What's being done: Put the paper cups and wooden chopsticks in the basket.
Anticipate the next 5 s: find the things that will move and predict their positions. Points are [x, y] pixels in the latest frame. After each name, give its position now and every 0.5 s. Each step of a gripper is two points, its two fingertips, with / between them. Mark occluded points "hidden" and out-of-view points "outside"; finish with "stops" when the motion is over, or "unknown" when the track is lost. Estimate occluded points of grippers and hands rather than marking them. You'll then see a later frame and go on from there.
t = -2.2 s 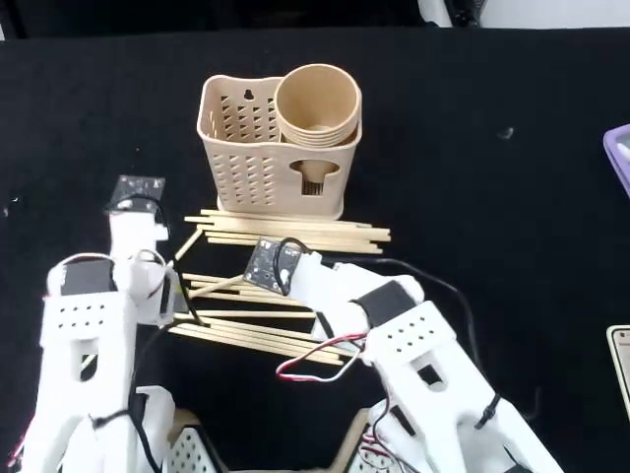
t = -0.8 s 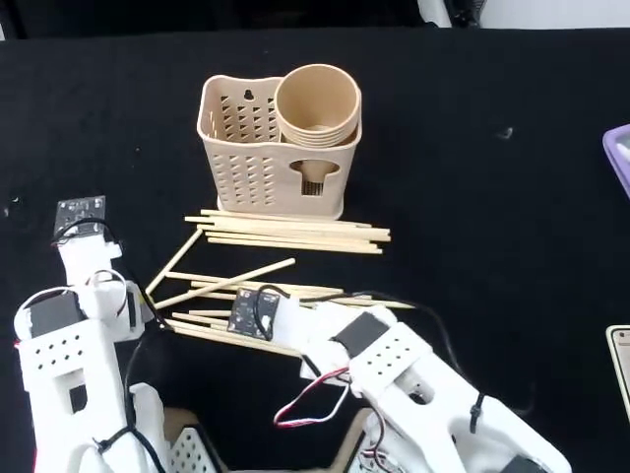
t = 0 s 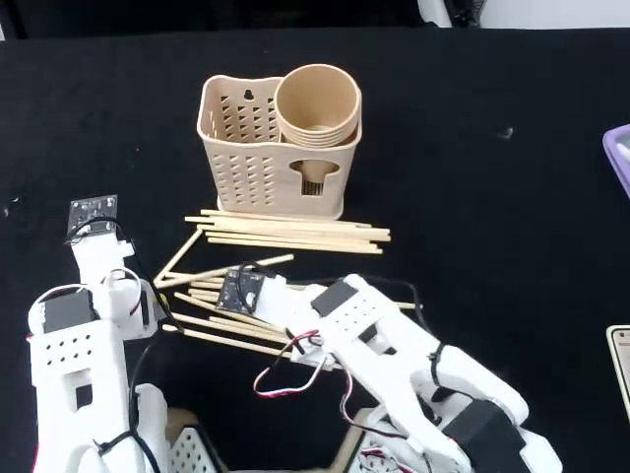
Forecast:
wooden chopstick: [258, 334] [260, 315] [278, 308] [286, 317] [286, 325] [286, 327] [285, 335] [282, 333] [271, 304] [274, 268] [274, 250]
wooden chopstick: [298, 341] [307, 328] [328, 323] [341, 327] [345, 331] [343, 333] [337, 345] [335, 344] [333, 355] [295, 355] [294, 358]
wooden chopstick: [279, 306] [291, 298] [303, 298] [311, 284] [313, 275] stops
wooden chopstick: [261, 324] [264, 313] [276, 309] [282, 307] stops
left gripper: [165, 301]/[140, 302] [165, 301]/[140, 302] [166, 301]/[140, 302] [166, 302]/[141, 303] [166, 302]/[141, 303] [166, 302]/[141, 303] [166, 302]/[141, 303] [166, 302]/[141, 303] [166, 302]/[141, 303] [157, 297]/[133, 300] [125, 281]/[103, 289]
right gripper: [293, 345]/[303, 313] [309, 329]/[315, 307] [332, 325]/[337, 310] [336, 324]/[346, 297] [317, 346]/[332, 309] [314, 349]/[327, 318] [309, 348]/[316, 330] [307, 344]/[312, 333] [305, 315]/[311, 304] [287, 279]/[293, 268] [283, 347]/[293, 326]

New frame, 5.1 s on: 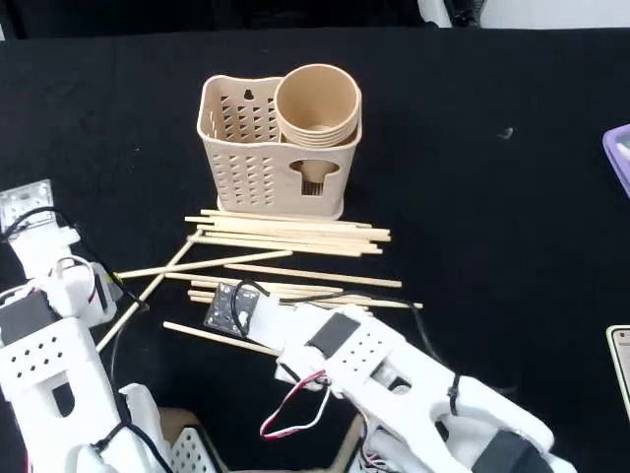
wooden chopstick: [253, 347] [252, 353] [254, 352] [253, 358] [254, 355] [259, 346] [274, 322] [281, 334] [283, 369] [283, 375] [288, 308]
wooden chopstick: [293, 359] [289, 368] [289, 368] [289, 372] [289, 372] [290, 373] [290, 375] [289, 377] [288, 377] [287, 376] [291, 311]
right gripper: [282, 361]/[293, 337] [274, 378]/[282, 352] [277, 375]/[286, 356] [276, 376]/[284, 358] [266, 372]/[274, 354] [264, 356]/[269, 345] [285, 334]/[291, 323] [292, 346]/[299, 332] [290, 381]/[298, 361] [285, 382]/[289, 370] [286, 314]/[292, 305]

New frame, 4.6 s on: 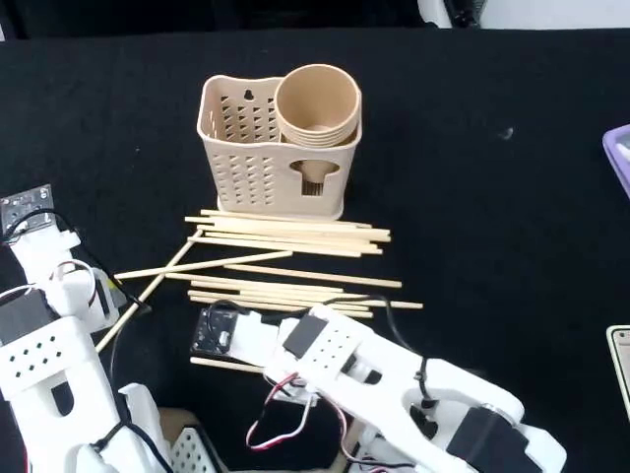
wooden chopstick: [283, 374] [289, 292] [294, 209] [299, 126] [246, 51] [222, 69] [233, 110] [241, 153] [240, 154] [252, 164] [254, 164]
wooden chopstick: [287, 375] [292, 294] [297, 213] [302, 132] [248, 57] [225, 76] [236, 115] [253, 160] [258, 164] stops
wooden chopstick: [332, 300] [332, 300] [332, 300] [332, 300] [332, 300] [332, 300] [332, 300] [332, 300] [331, 300] [326, 306] [316, 322]
right gripper: [283, 380]/[287, 371] [286, 298]/[293, 288] [289, 215]/[299, 206] [291, 132]/[305, 123] [235, 41]/[251, 35] [214, 67]/[227, 62] [226, 89]/[255, 79] [250, 168]/[275, 151] [270, 279]/[289, 255] [284, 322]/[296, 296] [285, 316]/[291, 304]

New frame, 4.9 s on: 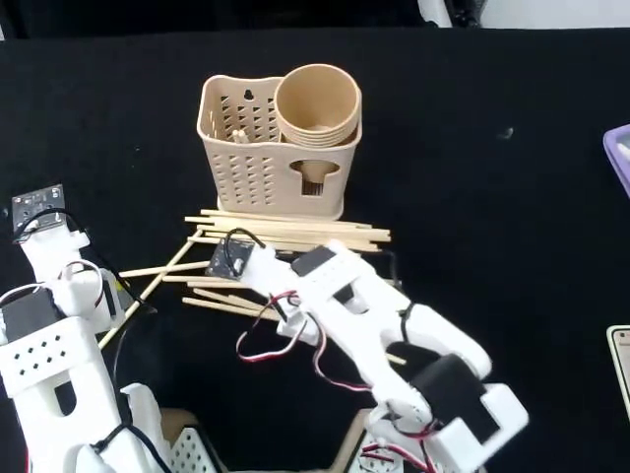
wooden chopstick: [258, 164] [258, 164] [258, 164] [258, 164] [258, 164] [258, 164] [258, 164] [236, 154] [241, 161] stops
wooden chopstick: [273, 316] [270, 279] [266, 241] [262, 194] [254, 110] [232, 54] [209, 67] [239, 113] [230, 124] stops
wooden chopstick: [281, 314] [280, 287] [279, 259] [281, 246] [295, 287] [292, 307] stops
wooden chopstick: [317, 329] [312, 295] [307, 261] [300, 221] [285, 158] [250, 99] [236, 110] [244, 148] stops
left gripper: [123, 284]/[101, 292] [123, 284]/[101, 292] [123, 284]/[101, 292] [123, 284]/[101, 292] [123, 284]/[101, 292] [123, 284]/[101, 292] [123, 284]/[101, 292] [123, 284]/[101, 292] [127, 285]/[105, 292] [141, 288]/[116, 292] [148, 298]/[118, 292]
right gripper: [285, 323]/[291, 311] [281, 288]/[288, 277] [277, 253]/[284, 242] [271, 209]/[279, 198] [257, 128]/[269, 118] [223, 61]/[238, 52] [198, 67]/[211, 58] [205, 89]/[232, 68] [222, 70]/[255, 41] [296, 222]/[333, 200] [306, 241]/[339, 221]

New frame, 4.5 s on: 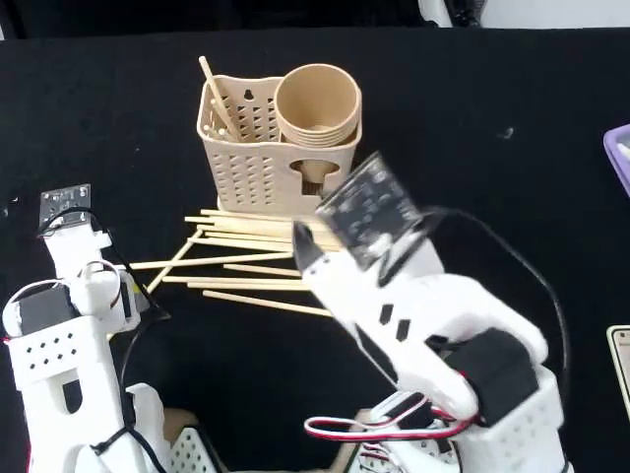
wooden chopstick: [143, 298] [143, 298] [143, 298] [143, 298] [143, 298] [141, 303] [138, 312] [110, 283] [91, 287] [153, 288] [191, 287]
wooden chopstick: [204, 261] [204, 261] [204, 261] [204, 261] [204, 261] [204, 263] [204, 267] [210, 274] [210, 295] stops
wooden chopstick: [274, 246] [274, 246] [274, 246] [274, 246] [274, 246] [275, 249] [277, 253] [282, 259] stops
left gripper: [141, 288]/[116, 292] [148, 298]/[118, 292] [155, 309]/[120, 293] [162, 319]/[122, 294] [154, 314]/[122, 293] [149, 314]/[128, 301] [144, 315]/[135, 309] [114, 290]/[105, 281] [91, 297]/[83, 287] [158, 294]/[150, 285] [196, 294]/[186, 284]
right gripper: [296, 222]/[333, 200] [306, 241]/[339, 221] [315, 260]/[346, 241] [325, 280]/[352, 262] stops

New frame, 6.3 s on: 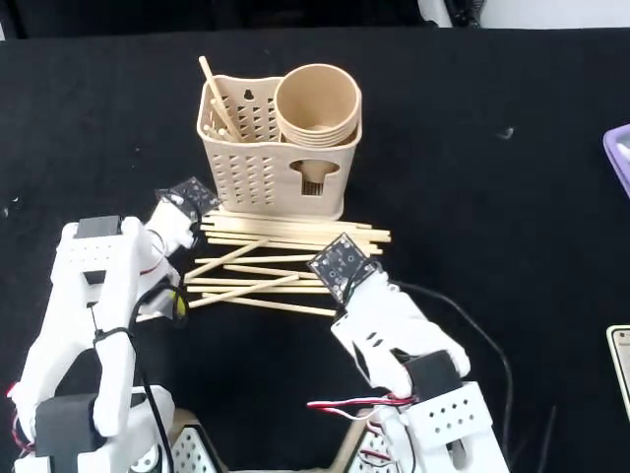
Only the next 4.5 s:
wooden chopstick: [192, 274] [192, 274] [192, 274] [187, 281] [180, 290] [192, 297] [192, 286] [197, 289] [200, 295] [201, 297]
wooden chopstick: [212, 300] [212, 300] [212, 300] [207, 295] [201, 289] [216, 299] [219, 302] stops
left gripper: [181, 311]/[157, 282] [185, 315]/[161, 286] [184, 317]/[164, 289] [179, 317]/[162, 295] [172, 316]/[158, 301] [181, 330]/[162, 314] [185, 333]/[160, 311] [182, 317]/[159, 298] [183, 315]/[163, 297] [188, 326]/[169, 305]

